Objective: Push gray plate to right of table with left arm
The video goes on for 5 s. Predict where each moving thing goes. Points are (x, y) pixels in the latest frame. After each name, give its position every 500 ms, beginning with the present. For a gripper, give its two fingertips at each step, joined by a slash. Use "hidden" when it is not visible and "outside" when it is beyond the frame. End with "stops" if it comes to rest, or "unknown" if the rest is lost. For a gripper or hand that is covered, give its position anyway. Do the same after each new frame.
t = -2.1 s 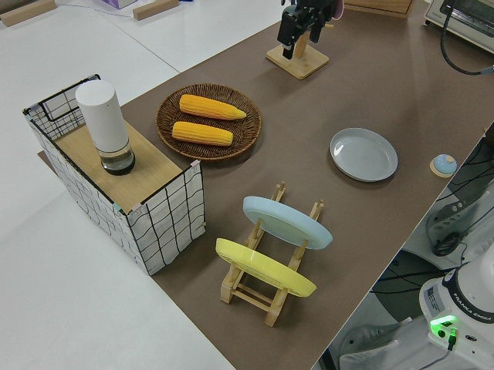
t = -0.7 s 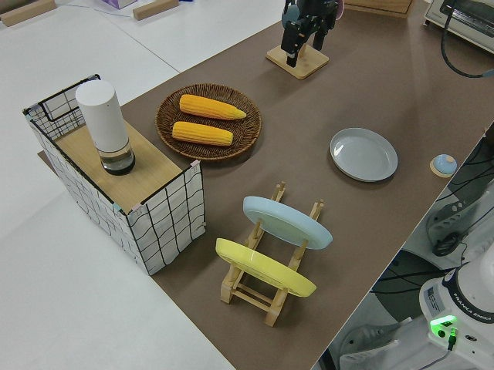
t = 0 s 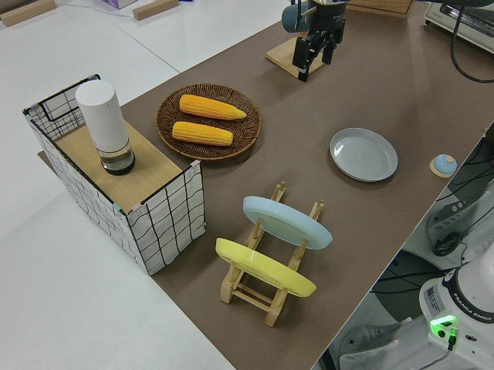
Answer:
gray plate: (364, 155) (364, 155) (364, 155) (364, 155) (364, 155) (364, 155) (364, 155) (364, 153) (365, 151) (366, 148) (369, 141)
black robot gripper: (303, 80)/(326, 62) (312, 98)/(335, 81) (321, 116)/(343, 99) (326, 132)/(348, 115) (328, 145)/(350, 129) (329, 157)/(352, 142) (330, 161)/(353, 146) (332, 161)/(349, 150) (334, 160)/(344, 153) (337, 159)/(340, 156) (343, 154)/(346, 151)

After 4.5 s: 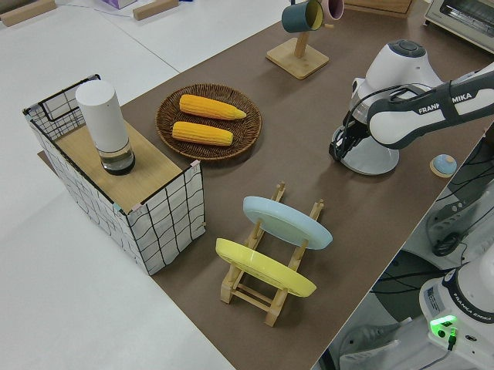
gray plate: (366, 149) (368, 141) (371, 134) (374, 127) (384, 117) (394, 107) (400, 99) (404, 92) (408, 85) stops
black robot gripper: (337, 160)/(340, 156) (343, 154)/(345, 151) (349, 149)/(351, 145) (355, 143)/(357, 140) (368, 133)/(371, 130) (381, 123)/(384, 120) (388, 116)/(391, 112) (391, 109)/(396, 105) (395, 103)/(401, 97) (375, 86)/(385, 79) (355, 70)/(369, 61)

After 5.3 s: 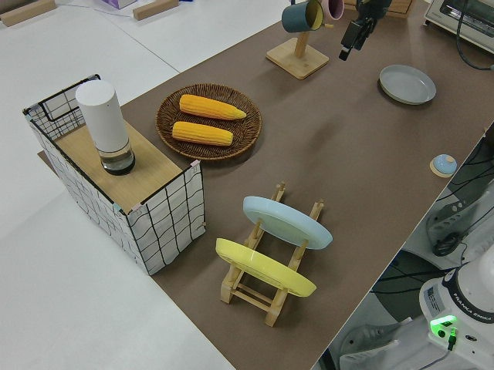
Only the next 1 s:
black robot gripper: (342, 59)/(358, 49) (307, 63)/(330, 49) (286, 71)/(311, 53)

